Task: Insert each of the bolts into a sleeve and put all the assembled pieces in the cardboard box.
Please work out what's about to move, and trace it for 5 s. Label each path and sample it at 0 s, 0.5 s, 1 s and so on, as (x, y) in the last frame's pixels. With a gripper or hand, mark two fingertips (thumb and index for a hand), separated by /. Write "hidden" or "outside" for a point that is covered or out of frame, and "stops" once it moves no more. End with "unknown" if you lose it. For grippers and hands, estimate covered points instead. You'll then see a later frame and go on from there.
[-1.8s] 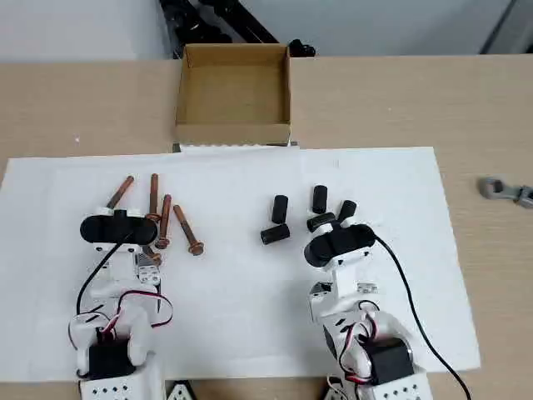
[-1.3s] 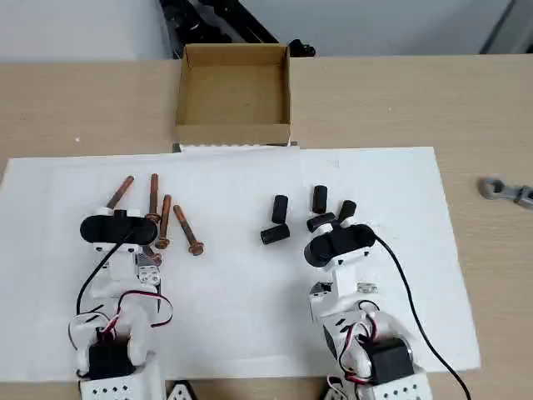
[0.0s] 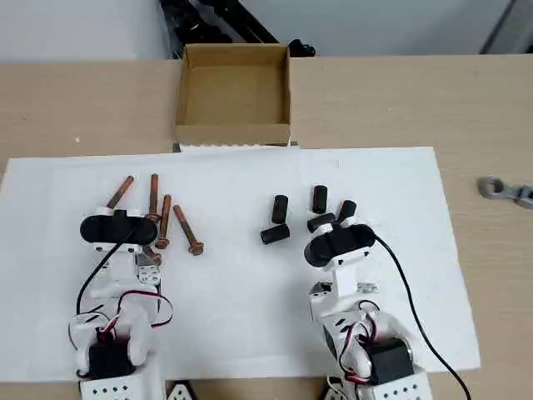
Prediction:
black sleeve: (321, 222) hidden hidden hidden hidden (474, 392) (490, 386) (495, 355) (408, 293) (363, 268) (363, 274)
human hand: outside outside outside outside outside outside (471, 391)/(486, 367) (482, 370)/(475, 340) (398, 307)/(402, 282) outside outside

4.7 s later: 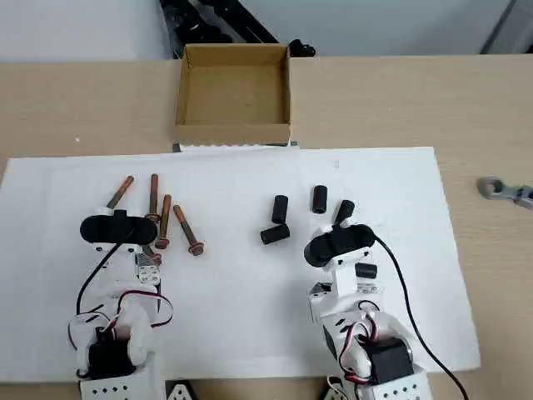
black sleeve: (363, 270) (363, 276) (362, 282) (361, 287) (360, 289) hidden hidden hidden (362, 292) hidden hidden
left gripper: (136, 254)/(144, 254) (123, 251)/(132, 250) (110, 247)/(120, 246) (99, 230)/(112, 229) (93, 212)/(114, 212) (93, 217)/(118, 218) (94, 212)/(120, 213) (95, 206)/(120, 208) stops
right gripper: (319, 283)/(330, 280) (319, 283)/(330, 280) (319, 283)/(330, 280) (319, 283)/(330, 280) (317, 279)/(328, 276) (314, 268)/(326, 265) (309, 247)/(325, 243) (301, 211)/(321, 205) (285, 198)/(311, 193) (275, 205)/(303, 198) (265, 212)/(295, 203)

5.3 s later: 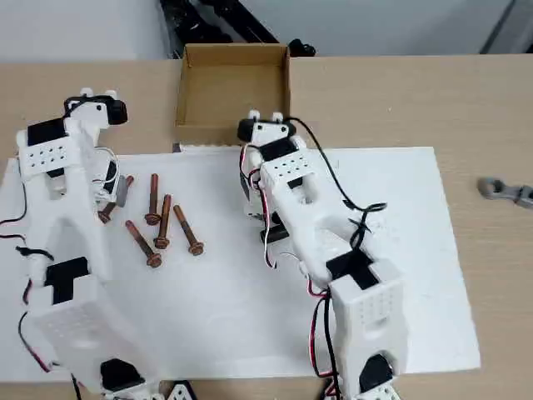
rusty bolt: (116, 199) (116, 199) (115, 199) hidden hidden hidden hidden hidden (86, 177) stops
black sleeve: (275, 234) (274, 233) (272, 235) (272, 235) (272, 234) (271, 234) (270, 234) (270, 234) (257, 229) stops
rusty bolt: (188, 231) (188, 231) (186, 232) (185, 231) (186, 231) (186, 231) (185, 231) (185, 231) (172, 227) stops
rusty bolt: (164, 223) (164, 223) (163, 223) (162, 223) (162, 223) (162, 223) (161, 223) (161, 223) (149, 218) stops
rusty bolt: (153, 200) (153, 200) (152, 200) (152, 200) (152, 200) (151, 200) (151, 200) (151, 200) (139, 197) stops
rusty bolt: (143, 244) (144, 244) (142, 244) (143, 243) (144, 242) (144, 242) (143, 242) (142, 242) (129, 239) stops
white paper sheet: (177, 263) (177, 263) (176, 263) (176, 263) (176, 263) (175, 263) (175, 263) (174, 263) (162, 259) stops
left gripper: (98, 202)/(122, 206) (98, 202)/(122, 207) (98, 202)/(121, 207) (102, 206)/(125, 211) (107, 209)/(130, 217) (109, 210)/(129, 217) (110, 208)/(126, 215) (110, 206)/(122, 212) (72, 183)/(80, 191) (72, 181)/(79, 191) (71, 179)/(79, 190)
right gripper: (259, 217)/(291, 206) (266, 213)/(290, 205) (266, 212)/(285, 206) (281, 198)/(300, 194) (301, 180)/(320, 177) (309, 179)/(329, 177) (310, 189)/(329, 186) (311, 198)/(330, 196) (311, 198)/(330, 196) (311, 202)/(330, 200) (311, 207)/(330, 204)

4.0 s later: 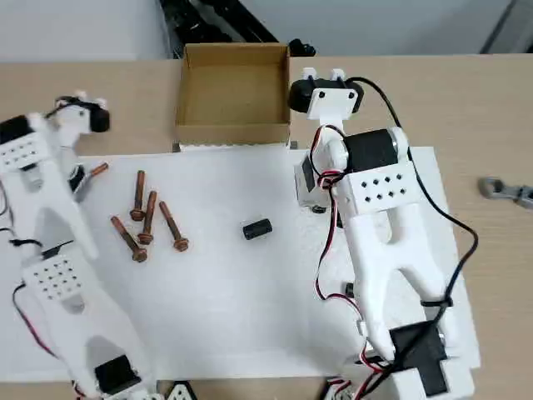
rusty bolt: (86, 177) (85, 176) (84, 174) (82, 173) (82, 172) (84, 174) (93, 170) (106, 161) (129, 167) (155, 199) (163, 205)
left gripper: (72, 183)/(80, 191) (72, 181)/(79, 191) (71, 179)/(79, 190) (71, 177)/(78, 190) (68, 176)/(75, 190) (72, 178)/(78, 188) (81, 173)/(86, 181) (93, 164)/(98, 173) (115, 168)/(119, 178) (141, 194)/(142, 205) (152, 198)/(150, 208)
right gripper: (311, 198)/(330, 196) (311, 202)/(330, 200) (311, 207)/(330, 204) (311, 211)/(331, 208) (311, 211)/(331, 208) (311, 211)/(331, 208) (311, 211)/(331, 208) (311, 211)/(331, 208) (311, 211)/(331, 208) (311, 213)/(330, 210) (310, 215)/(329, 212)

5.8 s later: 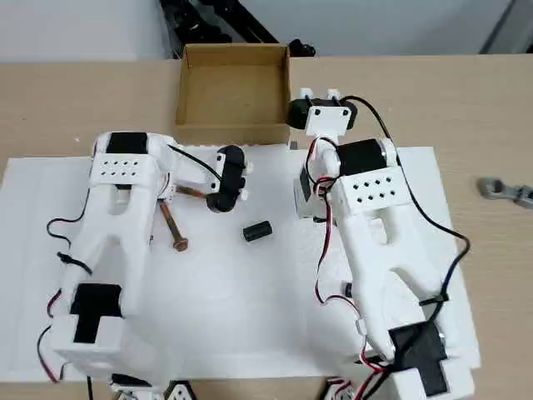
rusty bolt: (185, 190) (194, 187) (193, 186) (193, 186) (192, 186) (192, 186) (192, 186) (184, 202) (172, 194) (155, 179) (128, 155)
black sleeve: (320, 213) (321, 212) (325, 212) (330, 212) (331, 212) (331, 212) (331, 212) (331, 213) (330, 213) (325, 210) (286, 168)
left gripper: (172, 182)/(169, 192) (183, 173)/(177, 205) (174, 182)/(186, 186) (164, 191)/(195, 168) (166, 195)/(198, 168) (171, 198)/(198, 172) (172, 195)/(192, 177) (173, 198)/(184, 193) (164, 189)/(174, 185) (149, 174)/(160, 172) (121, 154)/(135, 153)
right gripper: (310, 215)/(329, 212) (311, 214)/(330, 212) (315, 213)/(334, 212) (320, 211)/(339, 212) (321, 211)/(340, 212) (321, 211)/(340, 212) (321, 211)/(340, 212) (321, 212)/(340, 213) (320, 212)/(339, 213) (315, 210)/(334, 209) (277, 174)/(297, 167)

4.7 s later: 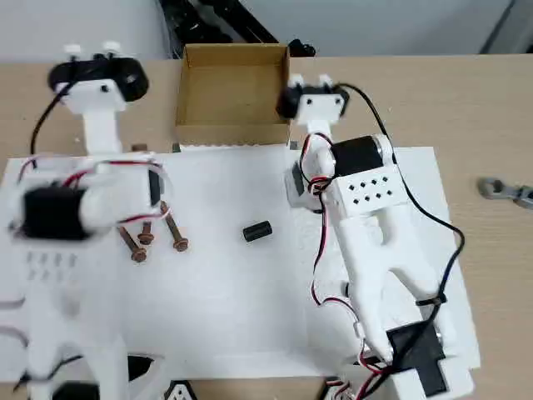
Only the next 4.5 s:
rusty bolt: (142, 165) (118, 148) (137, 127) (198, 107) (259, 87) (265, 104) (272, 121) (276, 135) (281, 142) (285, 151)
black sleeve: (316, 203) (266, 144) hidden hidden (288, 164) (286, 176) (284, 187) (288, 190) (290, 189) hidden
left gripper: (135, 161)/(147, 160) (112, 149)/(127, 148) (131, 125)/(146, 124) (190, 104)/(209, 103) (249, 82)/(272, 82) (255, 100)/(277, 100) (261, 117)/(283, 118) (267, 130)/(288, 132) (272, 135)/(292, 137) (276, 145)/(295, 148)
right gripper: (306, 204)/(326, 202) (257, 154)/(277, 144) (286, 170)/(310, 159) (280, 167)/(305, 157) (274, 164)/(300, 156) (272, 175)/(297, 166) (271, 186)/(294, 177) (274, 189)/(298, 180) stops

